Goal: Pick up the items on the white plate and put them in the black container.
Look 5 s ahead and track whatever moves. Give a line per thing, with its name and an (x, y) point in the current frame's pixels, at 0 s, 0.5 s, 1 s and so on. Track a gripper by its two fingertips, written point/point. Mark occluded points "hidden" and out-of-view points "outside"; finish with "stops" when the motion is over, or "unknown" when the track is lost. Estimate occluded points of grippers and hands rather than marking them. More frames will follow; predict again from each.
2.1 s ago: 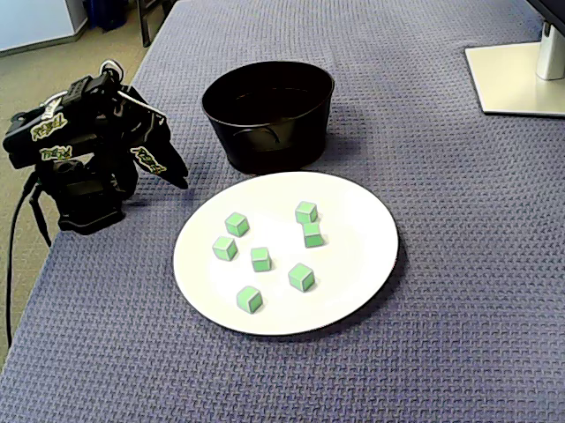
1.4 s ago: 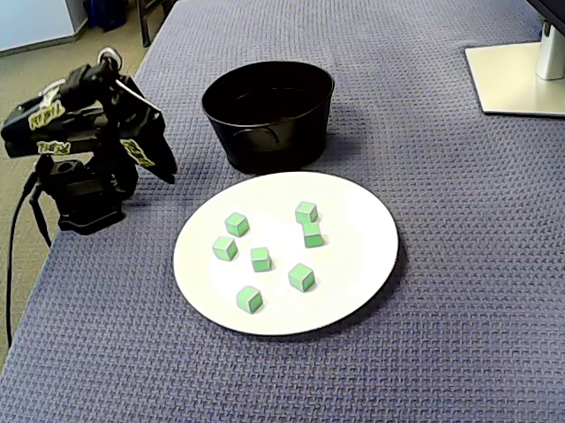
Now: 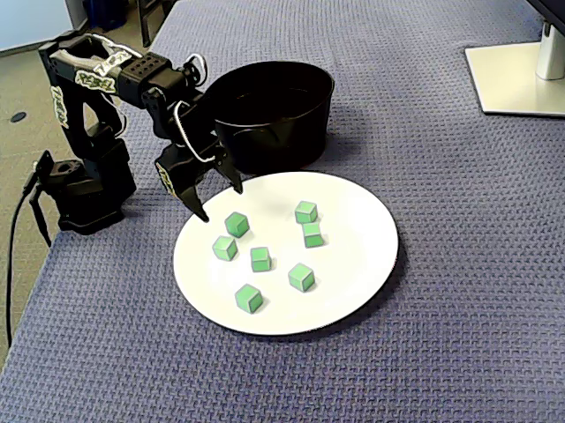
green cube: (237, 225) (237, 225) (237, 225) (230, 231) (235, 134) (240, 38) (269, 98) (278, 126) stops
gripper: (207, 226)/(230, 213) (215, 238)/(248, 218) (221, 244)/(248, 227) (222, 247)/(225, 245) (228, 135)/(231, 133) (228, 14)/(229, 11) (269, 110)/(271, 108) (257, 114)/(278, 94) (214, 110)/(276, 64) (190, 238)/(245, 200) (201, 279)/(247, 244)

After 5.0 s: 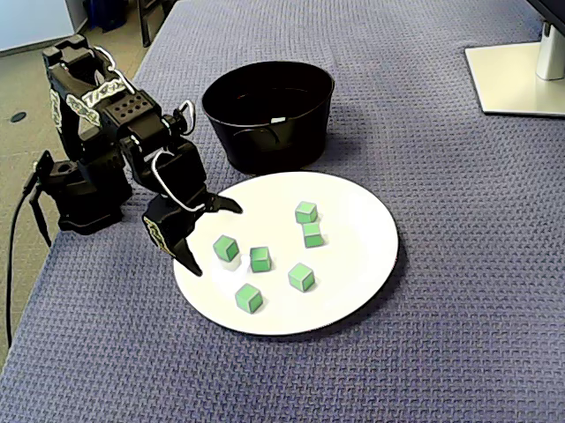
green cube: (226, 249) (225, 249) (221, 248) (210, 234) hidden hidden hidden (277, 115) stops
gripper: (201, 279)/(247, 244) (211, 282)/(242, 258) (215, 277)/(224, 270) (197, 220)/(201, 219) (239, 10)/(240, 7) (284, 60)/(285, 57) (275, 124)/(286, 109) (269, 54)/(286, 18) (291, 180)/(322, 145) (291, 242)/(322, 212) (301, 242)/(327, 214)

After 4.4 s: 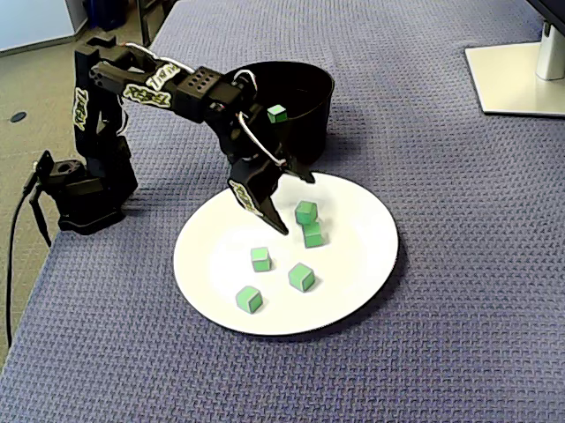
green cube: (306, 213) (306, 213) (306, 213) (295, 173) (273, 73) (269, 11) (269, 85) (247, 123) (241, 128) stops
gripper: (291, 237)/(321, 207) (298, 244)/(326, 215) (306, 238)/(318, 224) (301, 223)/(303, 221) (273, 91)/(275, 88) outside (277, 103)/(278, 100) (271, 118)/(284, 90) (231, 93)/(243, 71) (242, 217)/(255, 190) (261, 263)/(279, 233)

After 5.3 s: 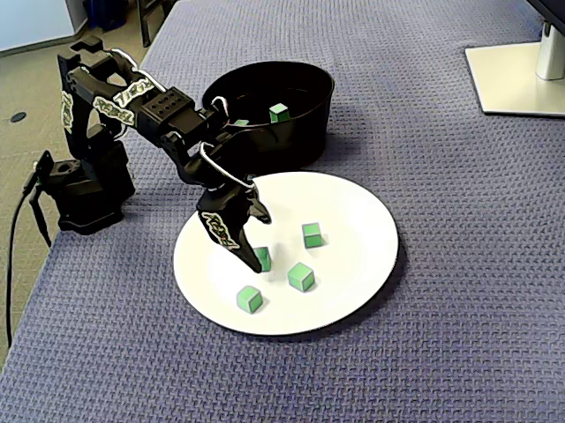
green cube: (260, 259) (260, 259) (260, 259) (259, 227) (257, 186) (240, 74) (259, 105) (274, 130) hidden hidden hidden
gripper: (264, 276)/(283, 246) (261, 280)/(280, 252) (266, 282)/(277, 265) (264, 281)/(266, 279) (258, 207)/(261, 204) (244, 8)/(245, 5) (266, 105)/(269, 103) (249, 115)/(276, 97) (283, 128)/(297, 103) (300, 217)/(316, 187) (307, 250)/(324, 217)

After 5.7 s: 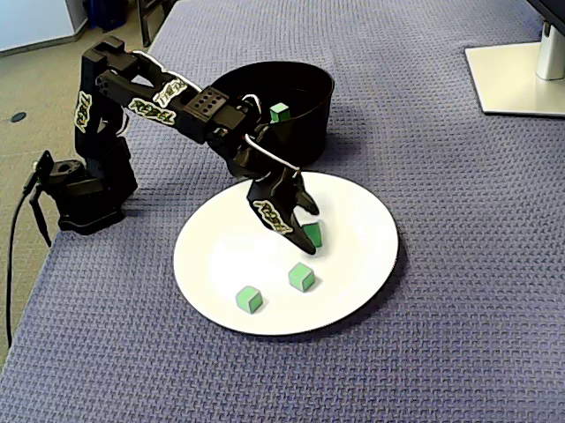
green cube: (312, 235) (312, 237) (305, 226) (277, 108) (259, 36) (273, 92) hidden hidden hidden hidden hidden
gripper: (321, 258)/(332, 232) (322, 258)/(325, 251) (315, 257)/(316, 255) (284, 126)/(286, 123) (264, 32)/(266, 29) (272, 121)/(284, 114) (239, 65)/(274, 23) (187, 198)/(241, 165) (213, 299)/(264, 266) (224, 321)/(269, 292) (232, 329)/(256, 313)

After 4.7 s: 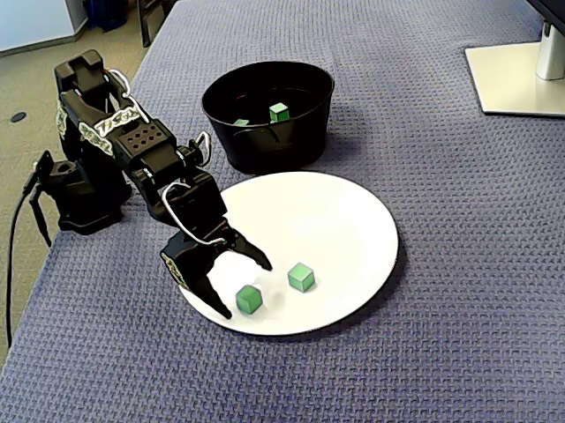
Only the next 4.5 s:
green cube: (249, 299) (240, 304) (228, 287) (236, 161) (250, 11) (252, 100) (262, 120) (264, 124) stops
gripper: (229, 326)/(267, 300) (233, 329)/(247, 320) (228, 316)/(232, 314) (221, 137)/(224, 135) (255, 30)/(257, 27) (257, 105)/(261, 100) (250, 50)/(264, 17) (237, 137)/(290, 92) (255, 263)/(309, 235) (282, 304)/(328, 275)

